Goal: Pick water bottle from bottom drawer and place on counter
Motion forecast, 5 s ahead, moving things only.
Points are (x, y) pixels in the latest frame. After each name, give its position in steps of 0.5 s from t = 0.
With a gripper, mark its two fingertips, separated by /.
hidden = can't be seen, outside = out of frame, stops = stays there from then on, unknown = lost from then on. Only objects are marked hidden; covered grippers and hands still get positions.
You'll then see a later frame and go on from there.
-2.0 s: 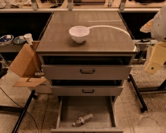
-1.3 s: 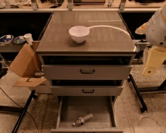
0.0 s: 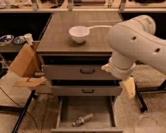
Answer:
robot gripper with yellow fingers: (101, 68)/(131, 98) (98, 73)/(130, 99) (98, 74)/(129, 100) (94, 79)/(123, 102) (89, 85)/(116, 106) (85, 90)/(110, 110) (83, 92)/(105, 112) (81, 95)/(101, 113) (80, 97)/(98, 114) (79, 98)/(98, 115) (79, 101)/(97, 118)

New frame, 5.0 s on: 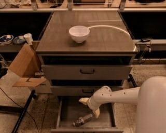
clear plastic water bottle: (83, 120) (83, 120) (83, 120) (83, 120) (83, 120) (83, 120) (83, 119) (86, 119) (89, 120) (92, 121) (94, 119)
robot gripper with yellow fingers: (79, 101)/(97, 118) (79, 105)/(96, 121) (79, 108)/(95, 123) (79, 109)/(94, 124) (80, 108)/(94, 123) (81, 108)/(93, 122) (84, 111)/(91, 119) (87, 111)/(93, 119) (90, 114)/(96, 122) (93, 115)/(99, 124) (96, 113)/(102, 123)

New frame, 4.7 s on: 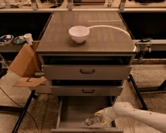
clear plastic water bottle: (93, 121) (95, 118) (96, 115) (96, 114) (96, 118) (95, 125) (94, 121) (102, 109) (124, 88) (139, 65) (143, 43)
robot gripper with yellow fingers: (95, 114)/(101, 124) (97, 112)/(103, 122) (98, 109)/(104, 120) (98, 107)/(104, 118) (98, 111)/(105, 122) (97, 117)/(106, 130) (96, 114)/(107, 128) (104, 101)/(117, 118) (129, 79)/(140, 97) (148, 55)/(156, 74) (157, 31)/(162, 50)

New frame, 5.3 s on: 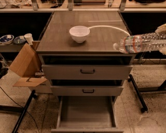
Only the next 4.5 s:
clear plastic water bottle: (142, 43) (136, 38) (130, 32) (127, 25) (122, 19) (113, 22) (105, 25) (104, 28) (103, 29) (108, 37)
robot gripper with yellow fingers: (155, 32)/(160, 51) (145, 28)/(148, 47) (137, 22)/(140, 41) (133, 15)/(134, 33) (128, 9)/(128, 27) (119, 13)/(119, 29) (110, 17)/(110, 32) (109, 19)/(108, 34) (108, 21)/(108, 36) (108, 15)/(109, 43)

